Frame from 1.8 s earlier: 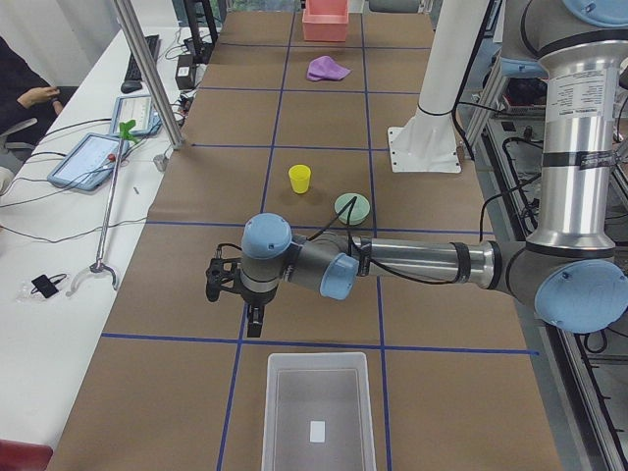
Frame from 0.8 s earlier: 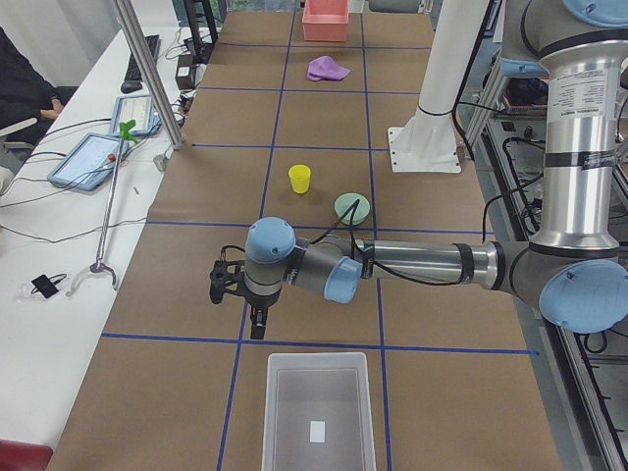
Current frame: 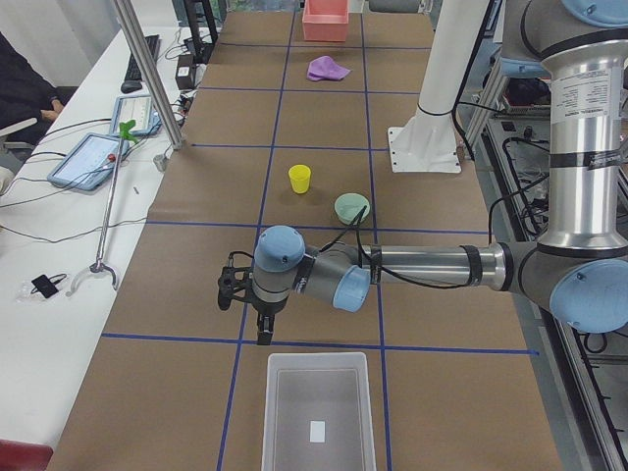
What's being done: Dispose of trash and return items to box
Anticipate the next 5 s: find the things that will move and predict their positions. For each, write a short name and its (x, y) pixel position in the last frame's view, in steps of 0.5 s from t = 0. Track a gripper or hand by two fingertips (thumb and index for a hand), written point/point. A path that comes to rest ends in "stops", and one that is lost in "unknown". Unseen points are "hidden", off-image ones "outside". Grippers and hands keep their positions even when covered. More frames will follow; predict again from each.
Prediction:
yellow cup: (299, 179) (299, 179) (299, 179) (299, 179) (299, 179) (299, 179) (299, 179) (300, 176) (298, 169) (288, 157) (262, 165)
person's hand: (59, 102)/(62, 111) (59, 102)/(62, 111) (59, 102)/(62, 111) (59, 102)/(62, 111) (44, 89)/(48, 93) (29, 76)/(33, 76) (14, 62)/(19, 58) stops
robot's left gripper: (262, 338)/(265, 303) (265, 333)/(268, 298) (252, 298)/(256, 266) (257, 245)/(260, 218) (298, 216)/(296, 193) (309, 191)/(304, 170) (300, 189)/(296, 170) (302, 192)/(299, 180) (304, 176)/(304, 175) (294, 164)/(293, 163) (264, 173)/(264, 172)
robot's right gripper: (303, 9)/(303, 2) (302, 9)/(302, 2) (297, 7)/outside (300, 10)/(300, 2) (300, 11)/(300, 3) (300, 12)/(300, 5) (300, 14)/(301, 7) (300, 15)/(301, 9) (301, 19)/(301, 14) (305, 33)/(304, 26) (314, 54)/(311, 46)

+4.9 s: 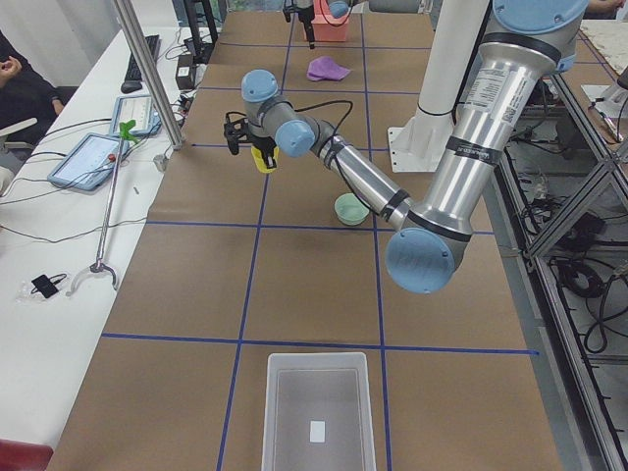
yellow cup: (264, 158) (252, 203) (240, 249) (246, 293) (269, 337) (289, 378) hidden hidden hidden (315, 384) (315, 384)
purple cloth: (327, 69) (327, 69) (327, 69) (324, 67) (320, 65) (316, 62) (310, 50) (306, 39) (305, 28) (304, 18) (308, 12)
person's hand: (12, 62)/(17, 60) (16, 66)/(22, 66) (21, 70)/(27, 73) (32, 77)/(38, 82) (48, 88)/(54, 93) (64, 97)/(69, 103) stops
robot's left gripper: (268, 168)/(268, 167) (248, 216)/(248, 215) (234, 263)/(234, 262) (232, 317)/(232, 316) (248, 369)/(248, 367) (287, 394)/(287, 393) (307, 404)/(307, 403) (315, 395)/(315, 393) (308, 398)/(313, 373) (284, 380)/(294, 342) (274, 326)/(279, 289)
robot's right gripper: (313, 51)/(310, 42) (318, 66)/(314, 57) (319, 68)/(317, 63) (318, 67)/(318, 67) (317, 63)/(317, 63) (313, 50)/(313, 50) (311, 38)/(311, 38) (306, 26)/(306, 26) (304, 15)/(304, 15) (305, 1)/(305, 0) outside

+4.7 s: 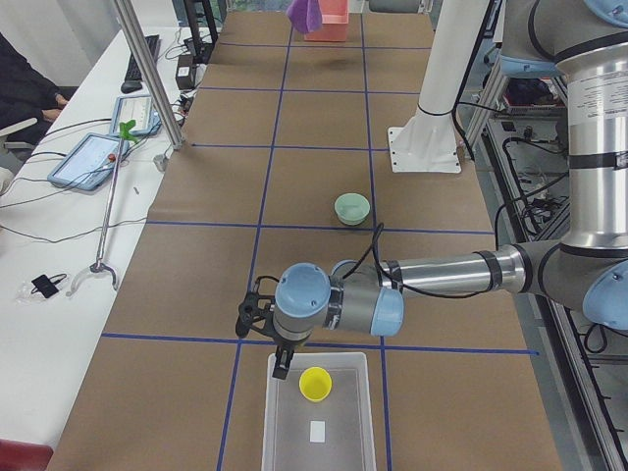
pale green bowl: (352, 208) (352, 208) (352, 208) (352, 208) (352, 208) (352, 208) (351, 208) (349, 202) (346, 194) (324, 201) (296, 213)
purple cloth: (304, 15) (310, 10) (316, 6) (322, 3) (325, 6) (327, 7) (328, 7) (327, 12) (326, 18) stops
robot's left gripper: (279, 364)/(288, 326) (275, 310)/(278, 273) (289, 257)/(287, 227) (314, 232)/(311, 206) (335, 225)/(330, 202) (345, 229)/(340, 207) (349, 228)/(345, 208) (348, 220)/(347, 215) (350, 208)/(350, 208) (337, 197)/(337, 197) (303, 200)/(303, 199)

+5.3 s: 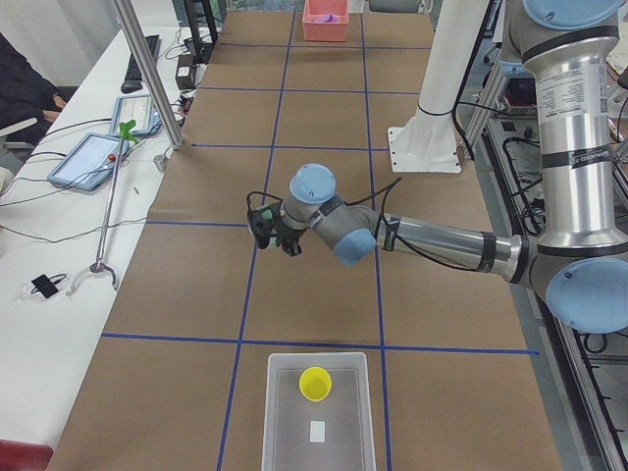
pale green bowl: (278, 221) (284, 311) (290, 396) (303, 414) (315, 432) (330, 449) (339, 458) stops
person's hand: (61, 98)/(66, 105) (61, 98)/(66, 104) (62, 98)/(67, 104) (62, 97)/(68, 102) (63, 96)/(69, 100) (72, 85)/(77, 90) outside outside outside outside outside
robot's left gripper: (280, 245)/(279, 245) (285, 364)/(285, 363) (305, 426)/(305, 425) (307, 456)/(307, 455) (329, 467)/(329, 466) outside/(342, 466) outside/(310, 436) (269, 426)/(263, 379) (259, 346)/(263, 308) (270, 317)/(273, 282) (272, 319)/(275, 284)
robot's right gripper: outside outside (304, 1)/outside (305, 4)/outside (304, 4)/outside (304, 5)/outside (305, 6)/outside (305, 8)/(307, 1) (306, 12)/(308, 4) (308, 10)/(311, 3) (312, 11)/(315, 3)

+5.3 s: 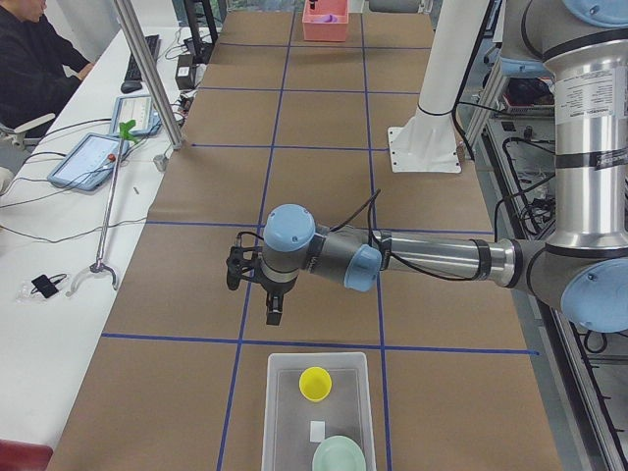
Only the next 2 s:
robot's left gripper: (271, 318)/(273, 284) (275, 326)/(276, 291) (275, 329)/(277, 294) stops

